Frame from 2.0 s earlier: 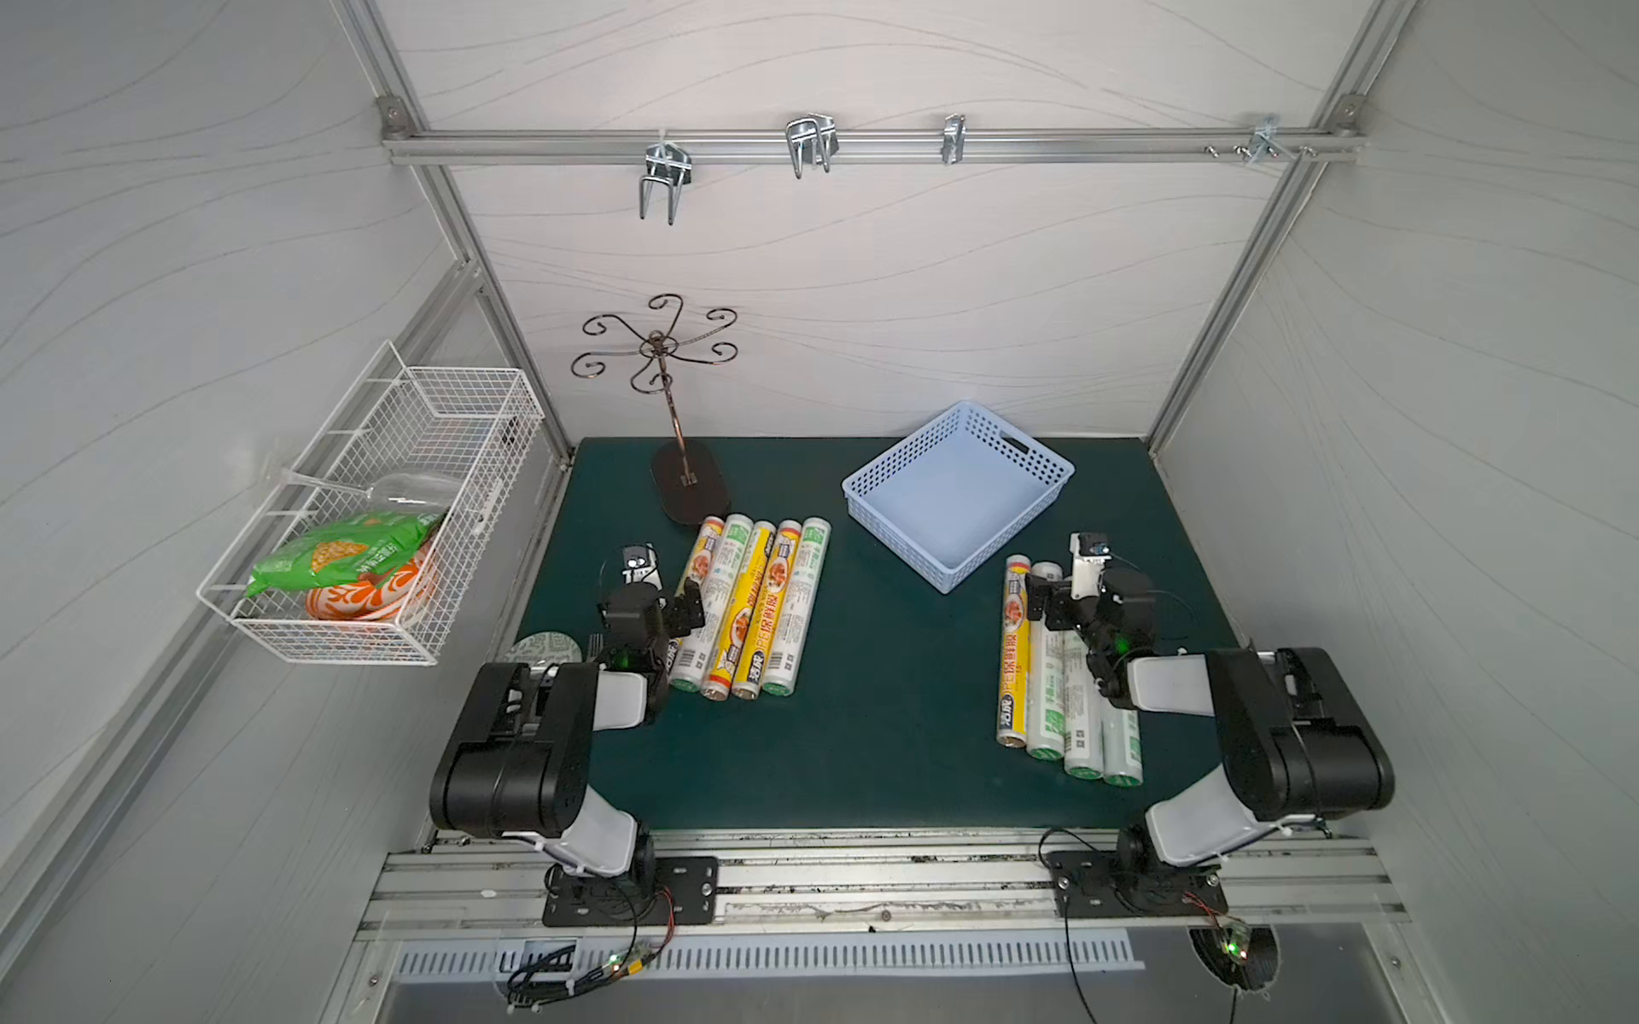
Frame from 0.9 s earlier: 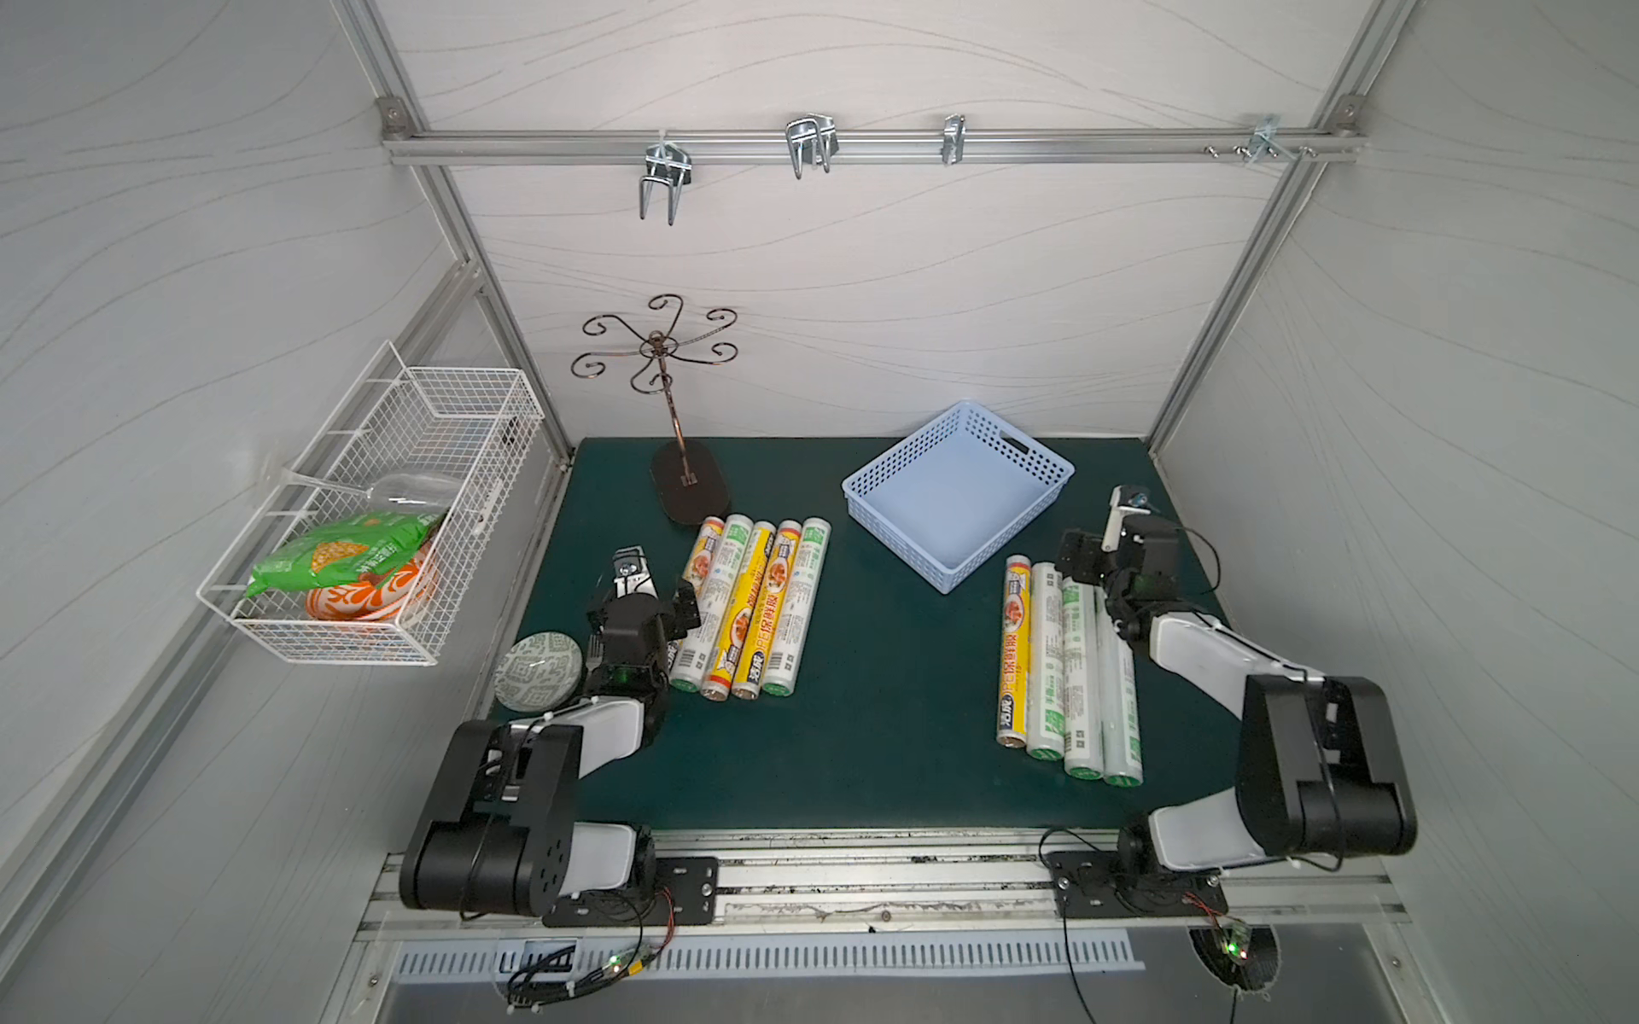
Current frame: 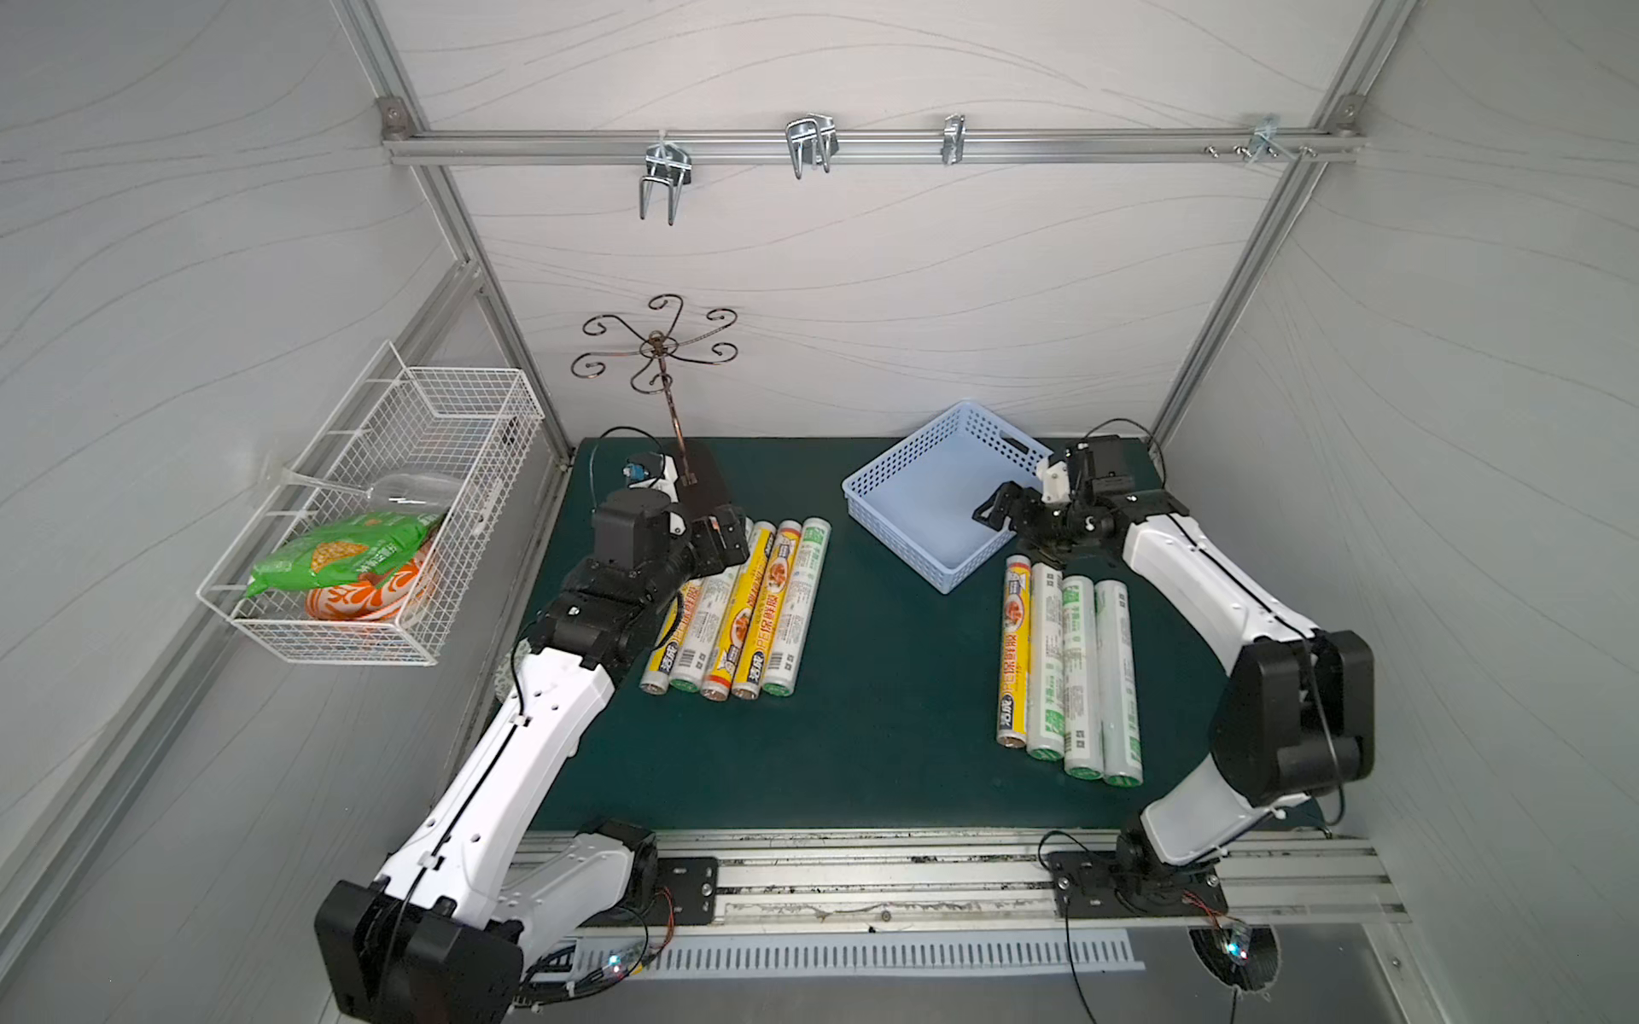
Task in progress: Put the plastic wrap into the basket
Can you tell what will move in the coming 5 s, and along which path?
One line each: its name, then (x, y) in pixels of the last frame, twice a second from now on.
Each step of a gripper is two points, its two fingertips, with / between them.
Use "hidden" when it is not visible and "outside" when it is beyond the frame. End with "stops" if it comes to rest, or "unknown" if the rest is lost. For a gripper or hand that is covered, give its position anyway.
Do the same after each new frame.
light blue plastic basket: (958, 494) (958, 494) (958, 494) (955, 494) (948, 498) (927, 520) (927, 525) (919, 555) (915, 591) (912, 605) (912, 607)
robot's left gripper: (679, 528)/(742, 513) (688, 571)/(745, 553) (697, 572)/(749, 554) (700, 573)/(749, 556) (701, 574)/(749, 556) (701, 578)/(750, 560) (707, 580)/(754, 562) (718, 584)/(765, 567) (749, 600)/(793, 586) (759, 602)/(801, 591) (774, 602)/(811, 600)
robot's right gripper: (976, 515)/(1018, 544) (972, 507)/(1009, 530) (988, 506)/(1021, 524) (997, 513)/(1015, 522) (1001, 518)/(1012, 523) (1003, 521)/(1009, 524) (998, 545)/(1002, 547) (993, 571)/(996, 572) (991, 608)/(995, 609) (983, 617)/(1001, 622) (1006, 570)/(1027, 579)

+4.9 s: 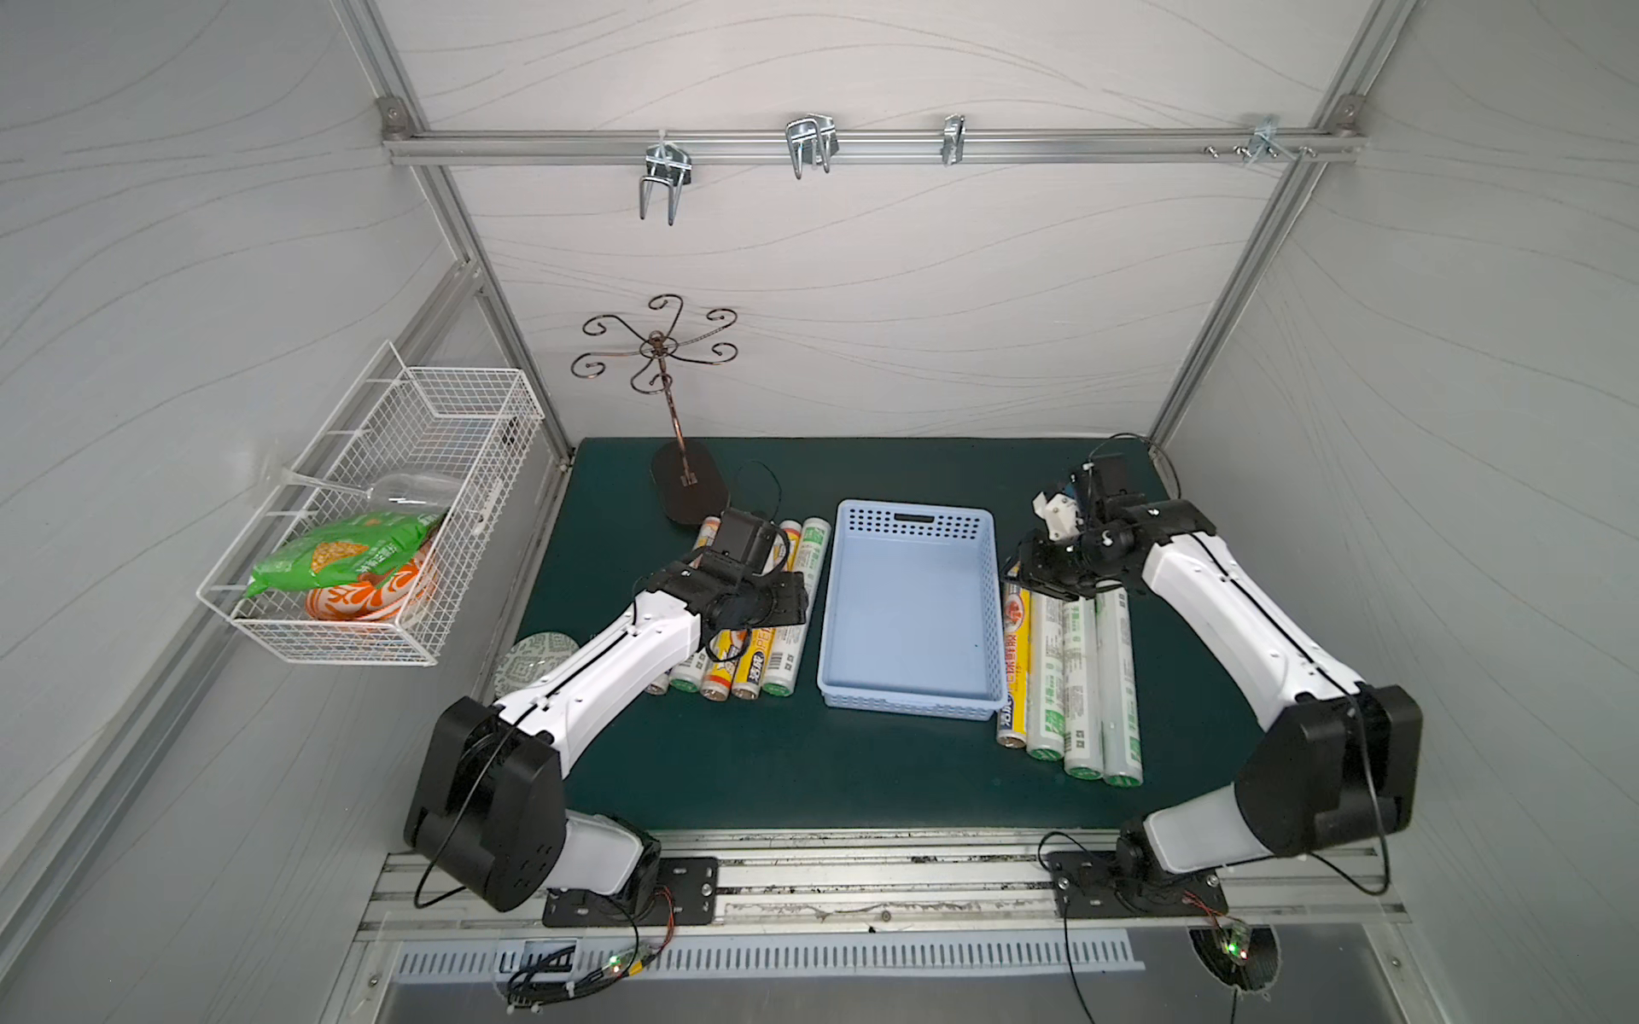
white and green plastic wrap roll: (796, 607) (796, 607) (796, 607) (801, 607) (802, 607) (807, 602) (836, 589) (866, 587) (871, 592) stops
robot's left gripper: (770, 604)/(809, 601) (785, 599)/(817, 600) (788, 607)/(816, 609) (794, 609)/(823, 613) (797, 611)/(824, 616) (791, 597)/(820, 599) (815, 585)/(846, 585) (860, 597)/(891, 597) stops
robot's right gripper: (1000, 576)/(1021, 584) (1011, 571)/(1033, 581) (1009, 578)/(1031, 588) (1006, 588)/(1027, 597) (1004, 588)/(1026, 598) (1010, 586)/(1031, 597) (1015, 585)/(1037, 596) (1026, 594)/(1048, 606) (1028, 603)/(1050, 615) stops

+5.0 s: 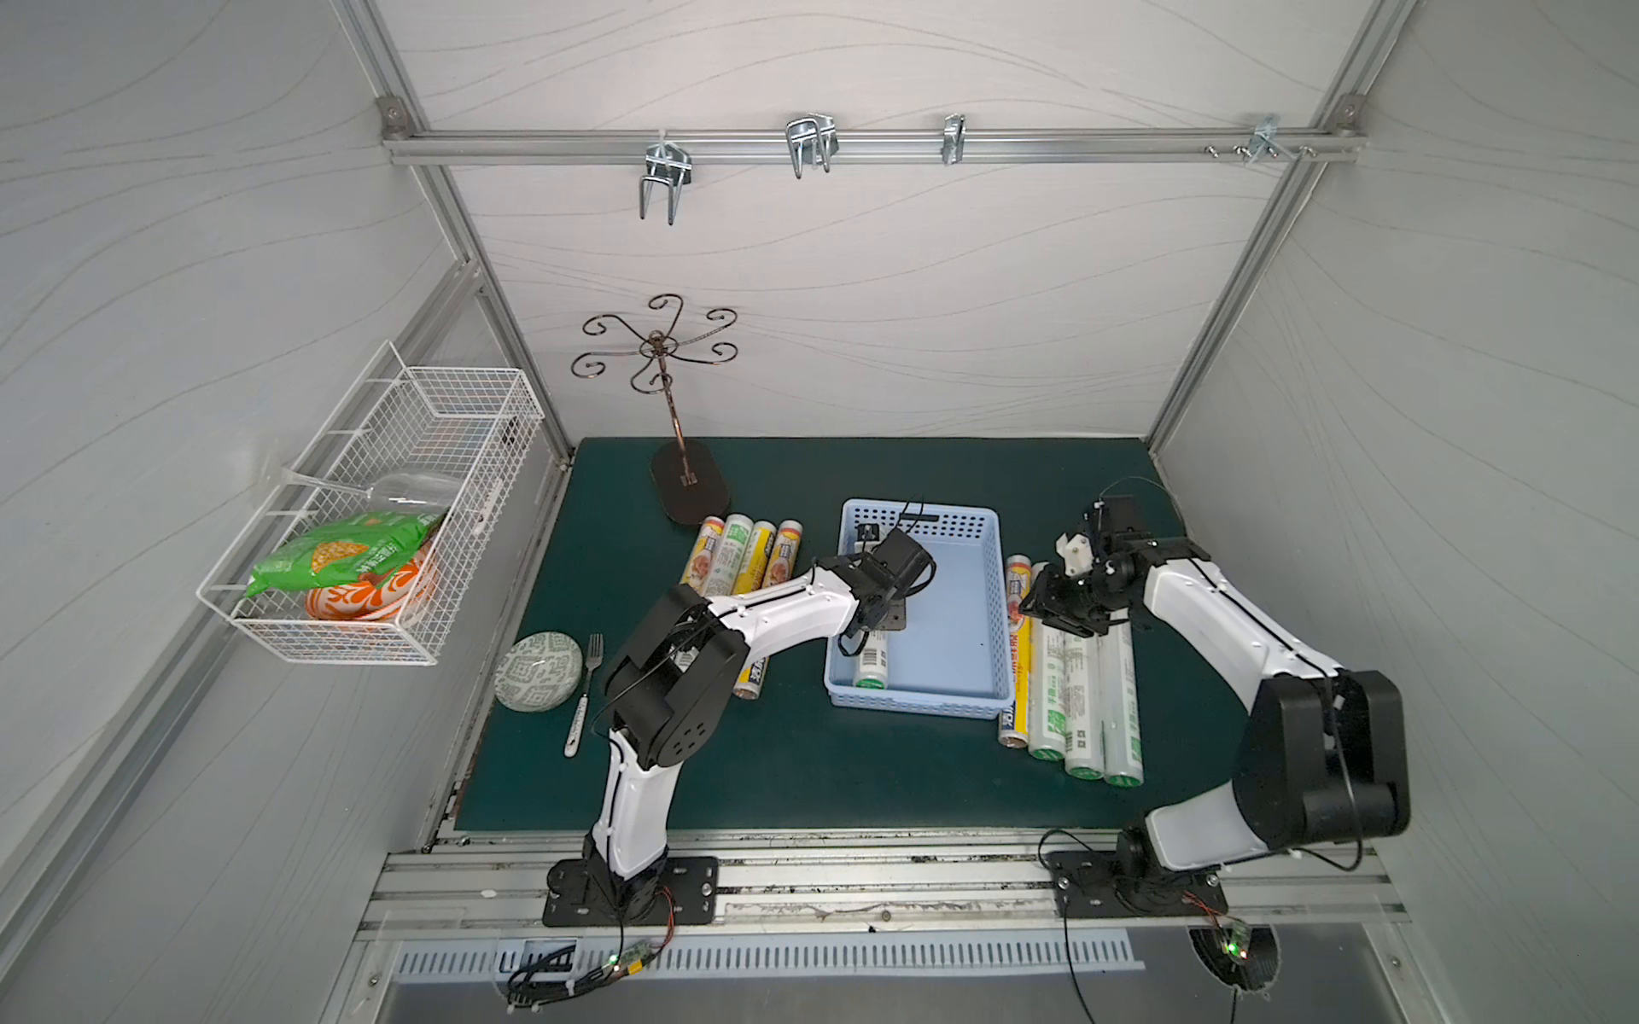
yellow plastic wrap roll: (1017, 650) (1017, 650) (1017, 650) (1017, 650) (1017, 650) (1017, 650) (1017, 650) (1018, 630) (1014, 573) (935, 581) (901, 602)
white and green plastic wrap roll: (1047, 660) (1047, 660) (1047, 660) (1047, 660) (1047, 660) (1047, 660) (1056, 663) (1053, 661) (1042, 658) (1027, 655) (1014, 653)
robot's left gripper: (860, 607)/(888, 607) (853, 603)/(883, 602) (854, 603)/(884, 602) (852, 603)/(897, 603) (811, 557)/(877, 557) (767, 566)/(834, 563) (768, 567)/(835, 565) (769, 568)/(836, 566) (758, 559)/(826, 556) stops
robot's right gripper: (1019, 610)/(1042, 621) (1014, 617)/(1038, 629) (1012, 619)/(1037, 631) (1011, 619)/(1037, 631) (1009, 624)/(1035, 635) (1002, 634)/(1028, 643) (999, 642)/(1030, 652) (1001, 640)/(1025, 648) (998, 570)/(1022, 577) (919, 576)/(942, 583) (885, 593)/(907, 602)

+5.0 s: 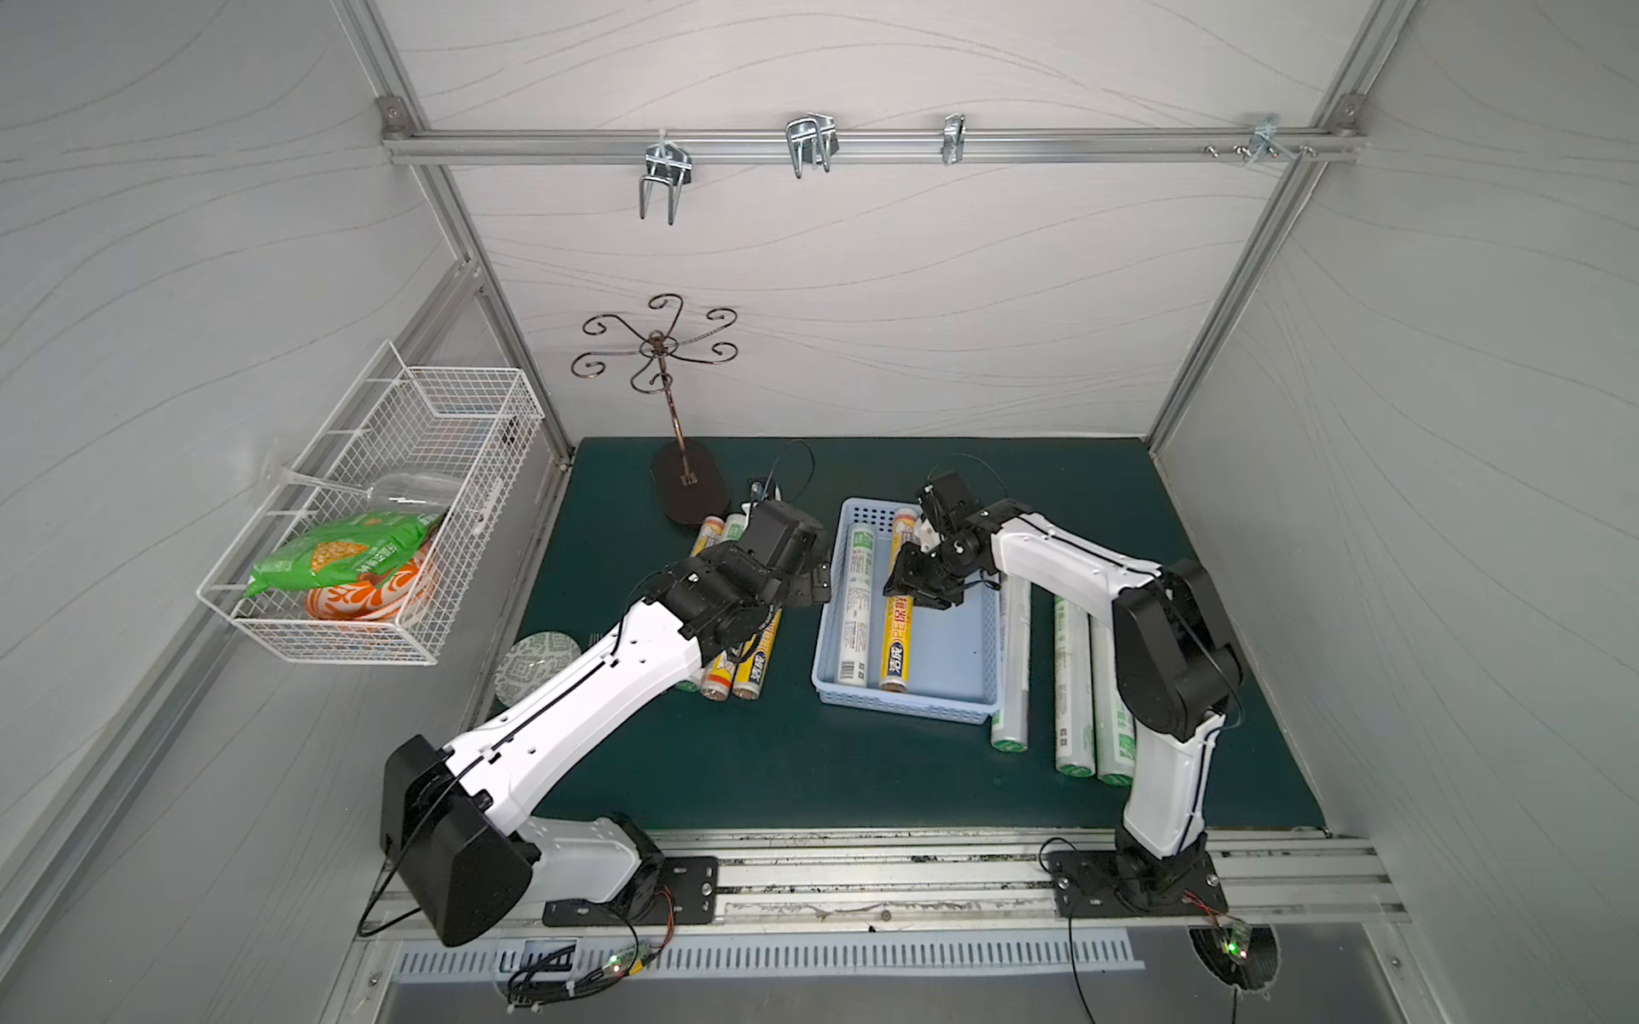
yellow plastic wrap roll: (766, 609) (766, 609) (766, 609) (766, 609) (766, 609) (766, 609) (774, 609) (780, 609) (783, 607) (801, 570) (866, 574)
robot's left gripper: (747, 564)/(816, 561) (745, 568)/(813, 565) (732, 572)/(800, 567) (739, 599)/(797, 596) (746, 611)/(790, 610) (754, 619)/(795, 620) (765, 619)/(803, 621) (771, 616)/(806, 618) (780, 616)/(803, 618) (781, 567)/(806, 565) (868, 583)/(894, 583)
robot's right gripper: (885, 593)/(907, 602) (875, 605)/(905, 616) (891, 568)/(927, 579) (937, 569)/(974, 579) (961, 607)/(997, 617) (971, 638)/(1008, 648) (978, 636)/(1016, 646) (982, 634)/(1020, 644) (987, 630)/(1025, 642) stops

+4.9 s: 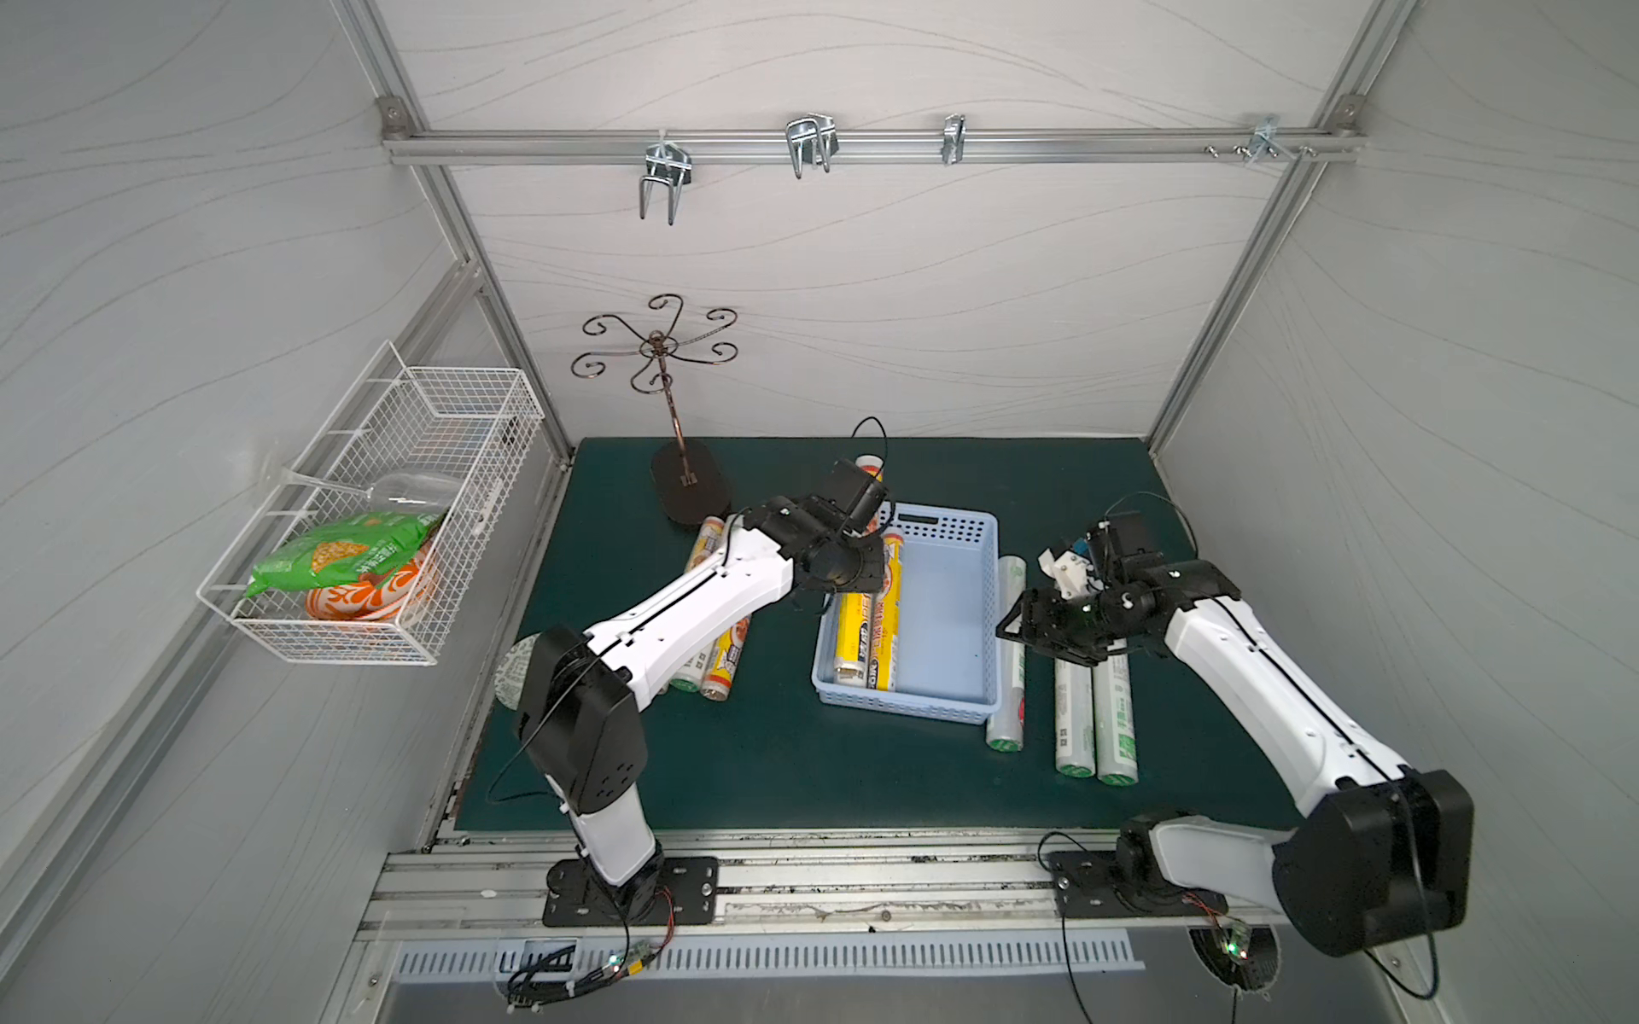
yellow plastic wrap roll: (860, 568) (890, 596) (906, 608) stops
robot's left gripper: (849, 574)/(875, 573) (897, 614)/(922, 614) (908, 612)/(932, 612) (905, 620)/(936, 620) (889, 603)/(939, 606) (838, 574)/(903, 581) (759, 580)/(825, 579) (742, 589)/(808, 585) stops

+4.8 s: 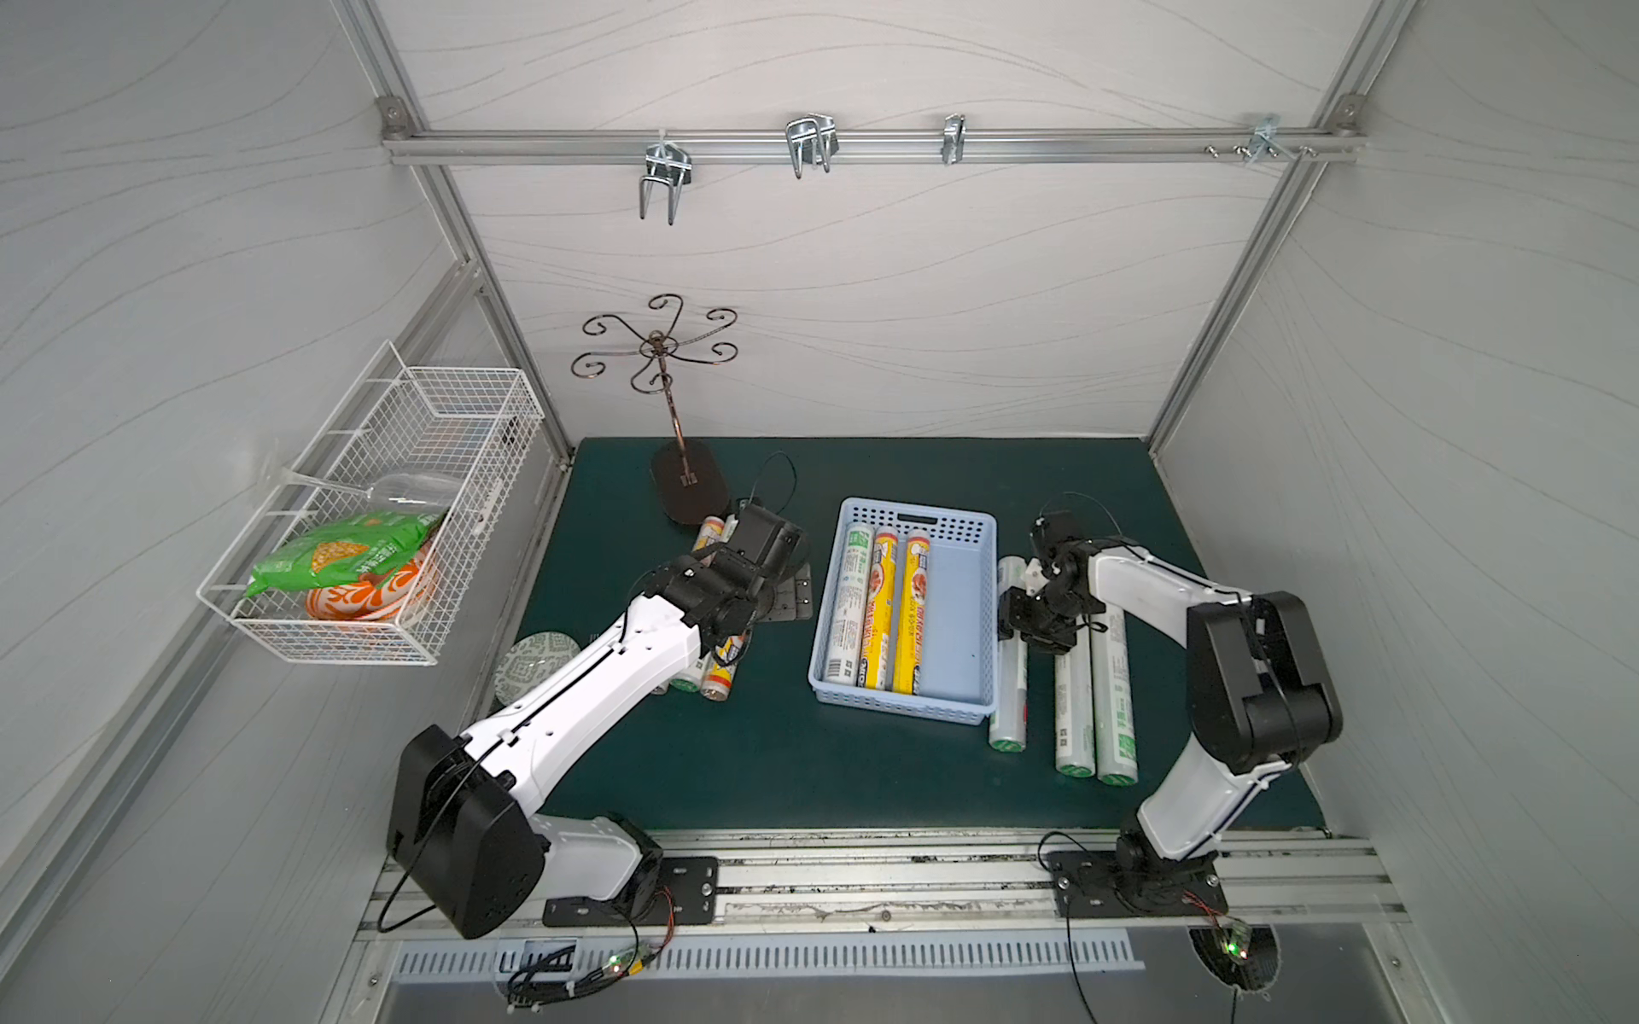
white and green plastic wrap roll: (1009, 653) (1014, 651) (1019, 634) (1024, 586) (966, 581) (949, 593) (941, 599) (941, 605) (942, 620) stops
robot's right gripper: (994, 638)/(1027, 648) (994, 638)/(1024, 647) (1004, 627)/(1035, 636) (1006, 573)/(1037, 582) (946, 565)/(974, 577) (935, 577)/(962, 588) (928, 586)/(955, 596) (924, 589)/(951, 597) (926, 617)/(954, 625) (921, 603)/(954, 614) (934, 572)/(969, 583)

